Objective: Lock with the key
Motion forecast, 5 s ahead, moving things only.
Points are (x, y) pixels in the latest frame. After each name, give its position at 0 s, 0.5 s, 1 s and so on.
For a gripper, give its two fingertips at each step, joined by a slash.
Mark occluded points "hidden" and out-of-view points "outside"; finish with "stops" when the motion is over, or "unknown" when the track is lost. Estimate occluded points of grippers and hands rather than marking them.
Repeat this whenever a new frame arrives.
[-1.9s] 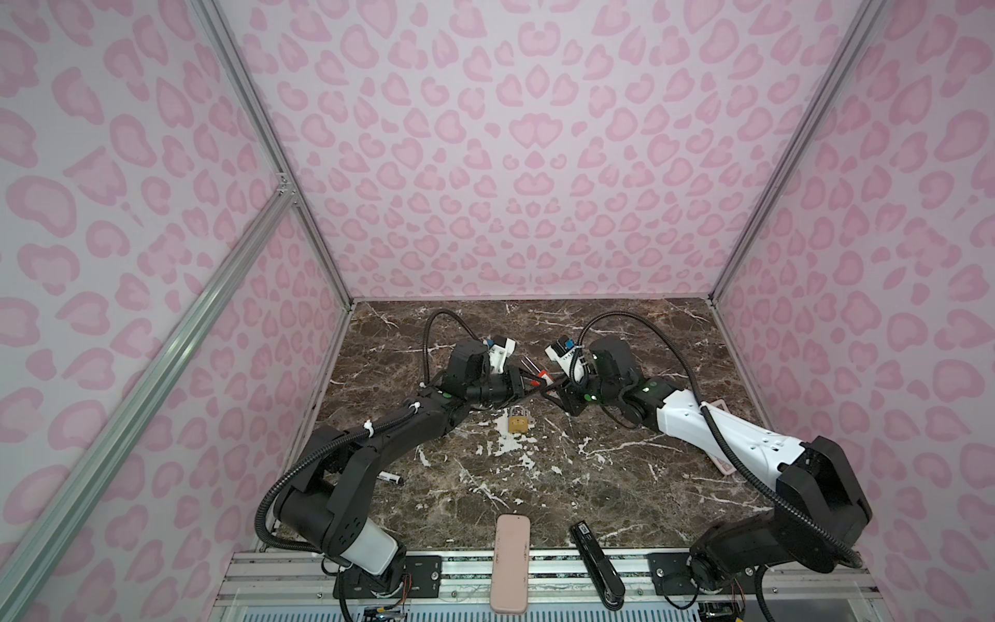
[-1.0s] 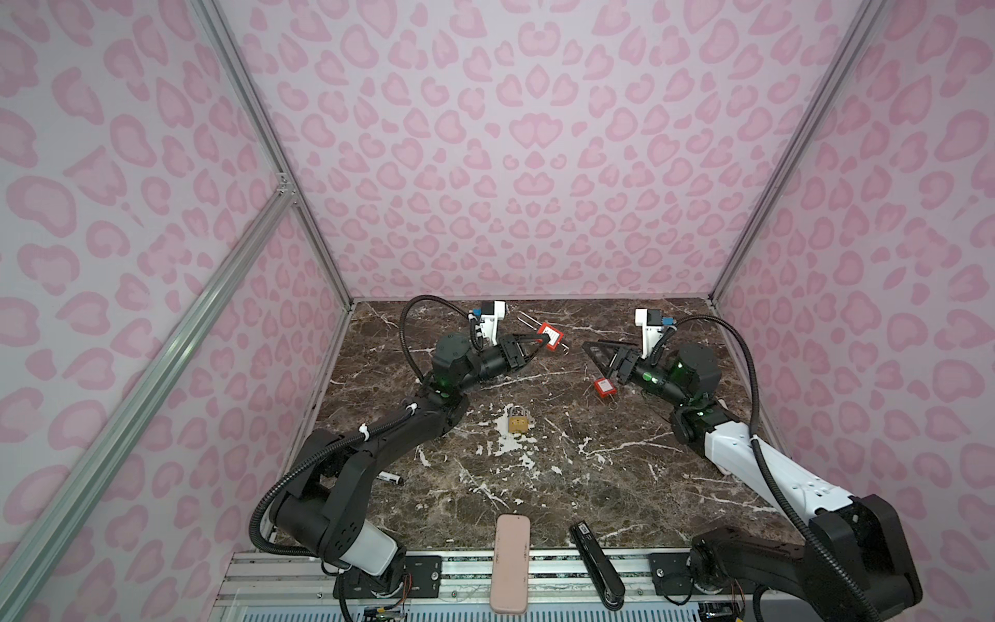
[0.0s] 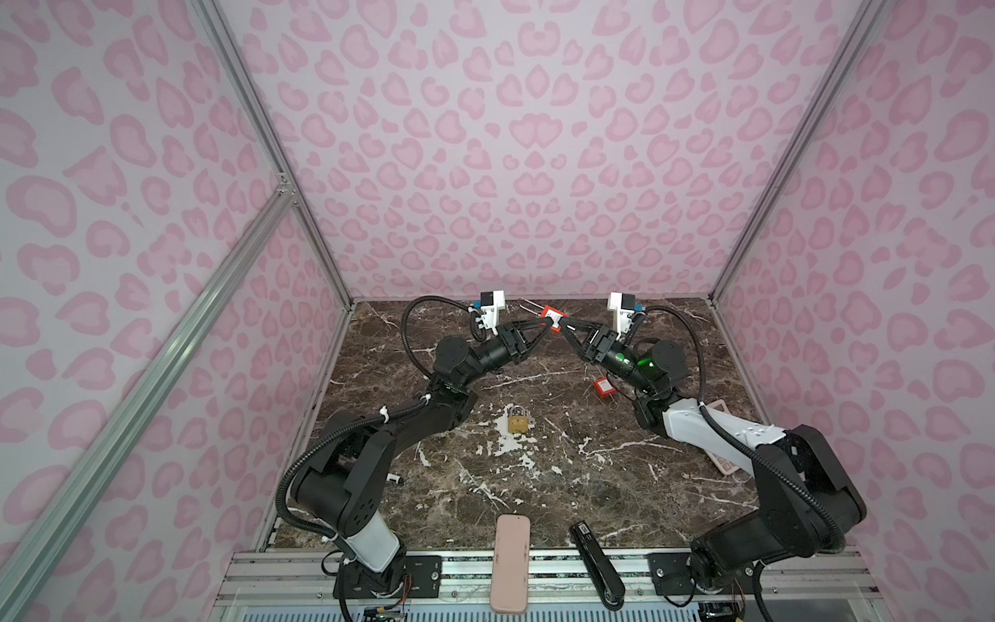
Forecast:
robot's left gripper: (552, 324)/(552, 322) (552, 325)/(553, 322) (550, 326)/(551, 320) (521, 316)/(522, 309) (520, 312)/(520, 308) (521, 311)/(521, 310) (533, 317)/(534, 314) stops

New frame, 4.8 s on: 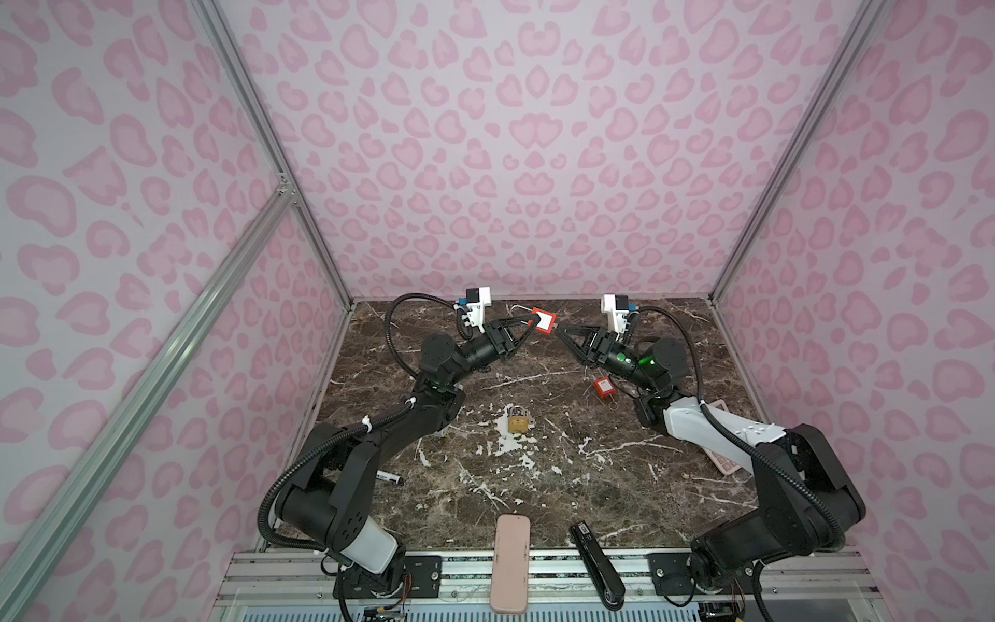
red padlock: (543, 320) (543, 321) (538, 327) (522, 323) (528, 357) (548, 414) (548, 425) stops
small metal key: (560, 328) (561, 329) (561, 335) (566, 336) (574, 334) (581, 335) (581, 337) (581, 337) (581, 337) (581, 337) (586, 355)
robot's left gripper: (539, 320)/(540, 318) (539, 321)/(539, 319) (534, 328)/(535, 326) (515, 321)/(515, 318) (523, 345)/(527, 342) (549, 409)/(554, 409) (547, 423)/(553, 422) (548, 420)/(554, 420) (545, 421)/(557, 422) (545, 414)/(559, 414) (541, 402)/(556, 402)
robot's right gripper: (558, 327)/(556, 330) (557, 331)/(556, 332) (555, 336)/(555, 336) (559, 337)/(559, 337) (576, 332)/(576, 332) (583, 337)/(583, 338) (585, 342)/(585, 342) (586, 342)/(586, 342) (586, 341)/(586, 341) (585, 341)/(585, 341) (588, 352)/(588, 352)

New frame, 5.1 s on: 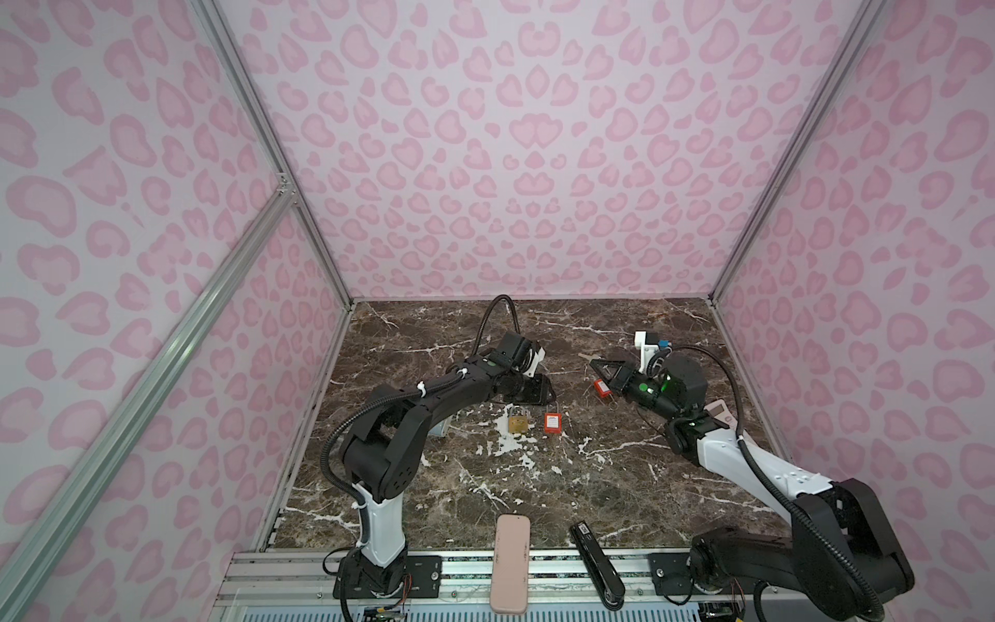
small metal key: (588, 359) (582, 398) (575, 416) (570, 418) (568, 416) (569, 412) (569, 407) (566, 412) stops
robot's right gripper: (591, 362)/(591, 363) (589, 415)/(589, 416) (578, 419)/(578, 419) (574, 418)/(574, 419) (570, 415)/(579, 428) (575, 413)/(591, 430) (572, 403)/(587, 420) (567, 407)/(579, 423) (565, 408)/(577, 424) (601, 376)/(622, 384) (600, 393)/(624, 393)

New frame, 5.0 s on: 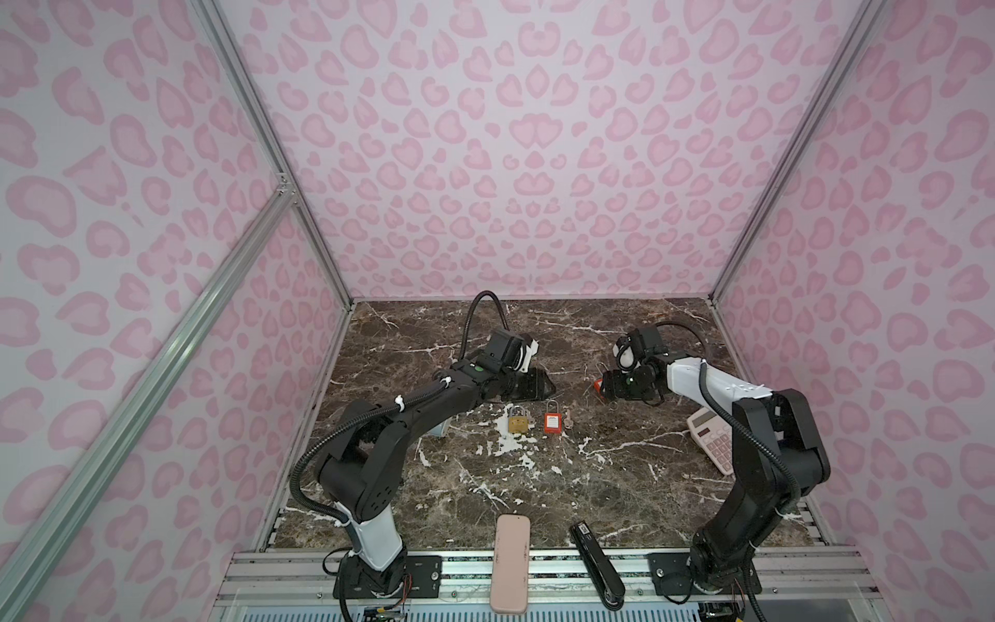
red padlock: (603, 386) hidden hidden (588, 375) (571, 379) (561, 379) (559, 375) (558, 366) (544, 352) (531, 342) (530, 340)
small metal key: hidden hidden hidden hidden hidden hidden hidden (569, 376) (557, 365) (545, 353) hidden
robot's left gripper: (540, 391)/(555, 390) (541, 392)/(556, 390) (542, 392)/(557, 390) (547, 385)/(561, 380) (553, 379)/(566, 373) (553, 381)/(564, 376) (558, 377)/(562, 374) (557, 368)/(561, 366) (536, 349)/(539, 345) (527, 338)/(529, 334) (527, 337)/(529, 333)
robot's right gripper: (600, 393)/(624, 393) (598, 393)/(617, 391) (598, 391)/(609, 389) (587, 382)/(598, 380) (566, 387)/(576, 385) (556, 388)/(566, 385) (552, 386)/(568, 380) (581, 357)/(597, 360) (569, 343)/(573, 355) (545, 338)/(541, 351) (537, 340)/(534, 347)

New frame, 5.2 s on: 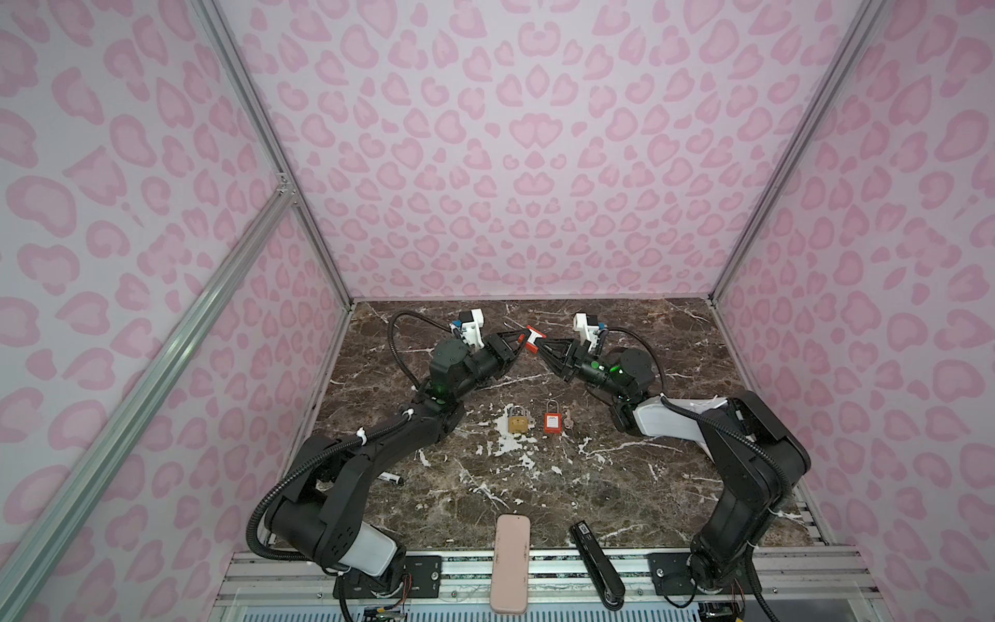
red padlock: (530, 339) (530, 339) (524, 350) (515, 358) (513, 357) (516, 355) (514, 357) (512, 353) stops
robot's left gripper: (528, 336)/(529, 332) (520, 343)/(525, 332) (494, 341)/(499, 328) (489, 341)/(494, 329) (489, 339)/(492, 332) (488, 339)/(491, 332) (488, 338)/(490, 333) (489, 334)/(490, 334) (491, 334)/(491, 333) (491, 340)/(493, 335) (497, 346)/(500, 337)
robot's right gripper: (535, 342)/(534, 345) (537, 341)/(536, 343) (532, 354)/(531, 356) (521, 362)/(519, 365) (521, 360)/(520, 363) (523, 358)/(522, 361) (521, 360)/(520, 363) (520, 356)/(518, 358) stops

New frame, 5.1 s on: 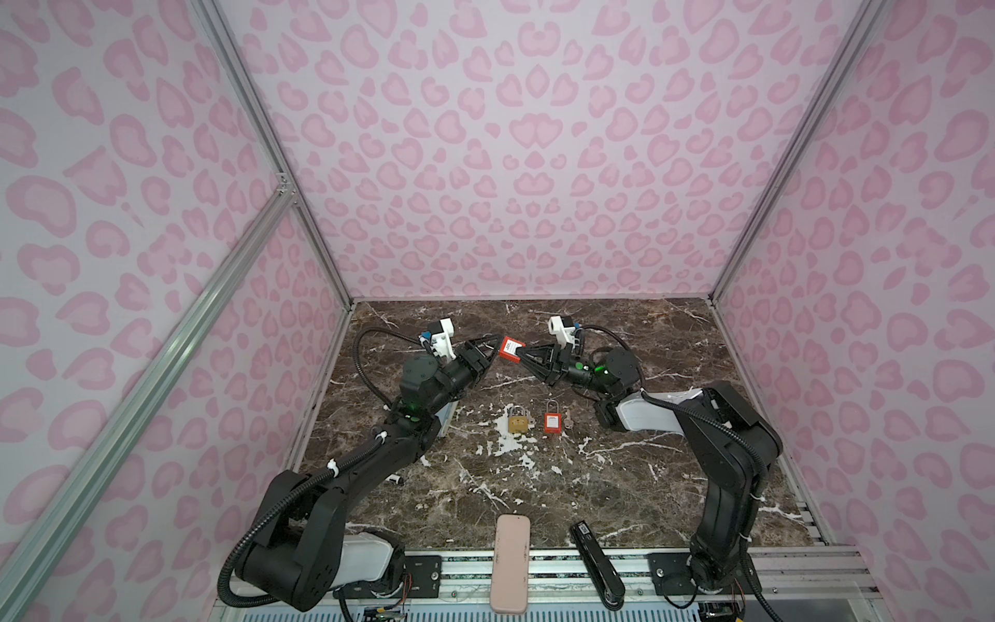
red padlock: (508, 348) (508, 348) (508, 348) (508, 347) (508, 345) (507, 347) (504, 352) (501, 357) (496, 359) (485, 353) (496, 358)
robot's left gripper: (499, 345)/(502, 337) (509, 343)/(511, 338) (510, 341)/(512, 337) (507, 338)/(509, 335) (507, 339)/(509, 335) (507, 340)/(509, 336) (498, 346)/(500, 342) (495, 351)/(496, 347) (491, 353)/(492, 349) (476, 346)/(477, 341) (505, 359)/(509, 355)
robot's right gripper: (517, 351)/(515, 354) (516, 350)/(514, 353) (514, 348)/(513, 351) (524, 346)/(520, 355) (523, 353)/(520, 357) (522, 354)/(521, 355) (520, 357)/(520, 357) (519, 361)/(519, 361) (518, 364)/(518, 364) (522, 359)/(522, 359) (555, 352)/(554, 352)

